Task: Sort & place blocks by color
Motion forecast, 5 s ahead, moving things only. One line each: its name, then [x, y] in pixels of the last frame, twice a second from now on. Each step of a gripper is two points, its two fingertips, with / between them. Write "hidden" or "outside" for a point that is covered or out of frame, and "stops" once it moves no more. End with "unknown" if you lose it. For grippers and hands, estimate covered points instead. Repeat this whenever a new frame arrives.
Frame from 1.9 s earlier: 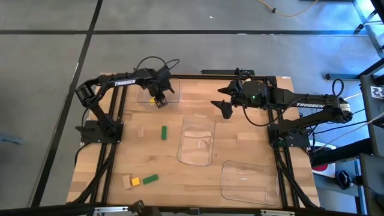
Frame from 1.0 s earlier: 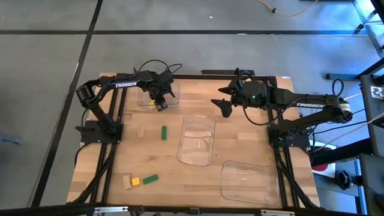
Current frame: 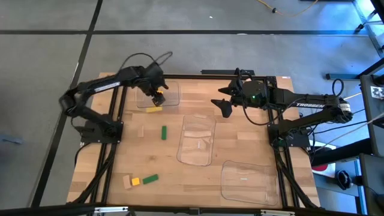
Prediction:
robot's left gripper: [157, 94]/[162, 100] [178, 85]/[180, 92] [181, 94]/[180, 101] [181, 93]/[180, 101] [181, 93]/[180, 101] [181, 93]/[180, 102] [180, 93]/[180, 101] [181, 95]/[180, 103] [175, 121]/[174, 129] [142, 170]/[142, 179] [136, 176]/[137, 185]
robot's right gripper: [211, 101]/[219, 91] [211, 103]/[218, 92] [211, 105]/[217, 94] [213, 108]/[219, 96] [216, 115]/[221, 103] [229, 117]/[234, 104] [227, 109]/[228, 99] [226, 111]/[228, 99] stops

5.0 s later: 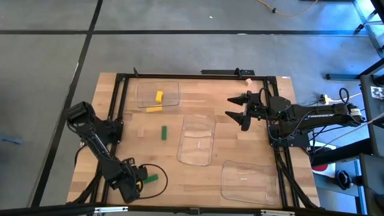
yellow cube: [136, 181] hidden hidden hidden [168, 97] [174, 102] [175, 103] [170, 85] hidden hidden hidden
robot's left gripper: [136, 176]/[137, 185] [136, 176]/[137, 185] [137, 177]/[138, 182] [136, 158]/[137, 164] [168, 99]/[170, 104] [178, 104]/[179, 108] [178, 104]/[179, 108] [174, 82]/[175, 86] [167, 91]/[170, 93] [164, 98]/[167, 100] [163, 99]/[168, 101]

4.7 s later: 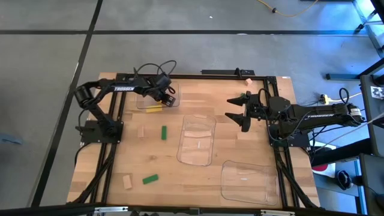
green block: [242, 99] [242, 99] [242, 99] [242, 99] [242, 99] [242, 99] hidden hidden hidden [217, 104] [208, 112]
robot's left gripper: [164, 99]/[167, 101] [164, 98]/[169, 100] [169, 87]/[173, 90] [167, 95]/[168, 100] stops
robot's right gripper: [225, 114]/[227, 101] [225, 114]/[227, 101] [226, 111]/[228, 98] [227, 110]/[228, 97] [226, 101]/[231, 94] [240, 96]/[254, 95] [237, 98]/[250, 100] [238, 101]/[248, 104] [241, 103]/[245, 103] [219, 109]/[221, 106] [213, 115]/[214, 112]

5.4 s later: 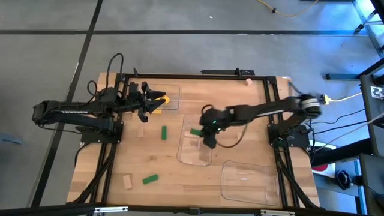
green block: [164, 133] [164, 133] [164, 133] [164, 133] [164, 133] [164, 133] [164, 133] hidden hidden hidden [166, 121]
robot's left gripper: [166, 94]/[166, 100] [166, 94]/[166, 100] [166, 94]/[166, 100] [168, 100]/[168, 106] [168, 100]/[168, 106] [164, 115]/[168, 119] [158, 131]/[163, 133] [156, 132]/[162, 133] [160, 132]/[166, 132] [161, 134]/[167, 134] [162, 130]/[164, 132]
robot's right gripper: [200, 136]/[201, 132] [195, 136]/[196, 132] [198, 135]/[200, 126] [218, 115]/[222, 108] [222, 108]/[223, 100] stops

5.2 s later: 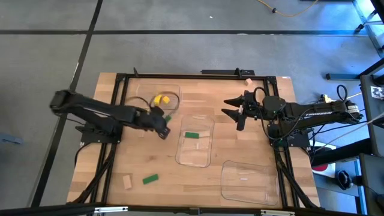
green block: [166, 121] [172, 110] [177, 110] [190, 117] [193, 116] [194, 116] [204, 115] [207, 120] [202, 129] [198, 137] [194, 143]
robot's left gripper: [163, 123]/[165, 125] [171, 110]/[171, 113] [174, 111]/[173, 114] [189, 120]/[189, 123] [192, 119]/[191, 122] [193, 118]/[193, 121] [186, 112]/[186, 119] [171, 104]/[170, 110] stops
robot's right gripper: [222, 110]/[224, 102] [218, 112]/[220, 104] [215, 111]/[217, 103] [194, 119]/[195, 112] [193, 119]/[193, 111] [192, 118]/[192, 114] [200, 116]/[201, 112] [211, 115]/[211, 111] [201, 128]/[202, 124] [193, 145]/[194, 141] [193, 146]/[194, 140]

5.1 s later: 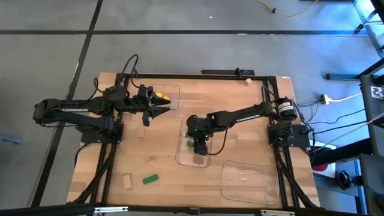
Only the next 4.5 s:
robot's left gripper: [170, 102]/[170, 108] [170, 103]/[170, 109] [170, 103]/[170, 109] [170, 102]/[170, 108] [170, 102]/[170, 109] [171, 104]/[170, 109] [153, 149]/[155, 154] [146, 172]/[149, 178] [149, 175]/[151, 182] [150, 173]/[152, 180]
robot's right gripper: [193, 147]/[194, 140] [205, 137]/[204, 130] [217, 117]/[216, 111] stops

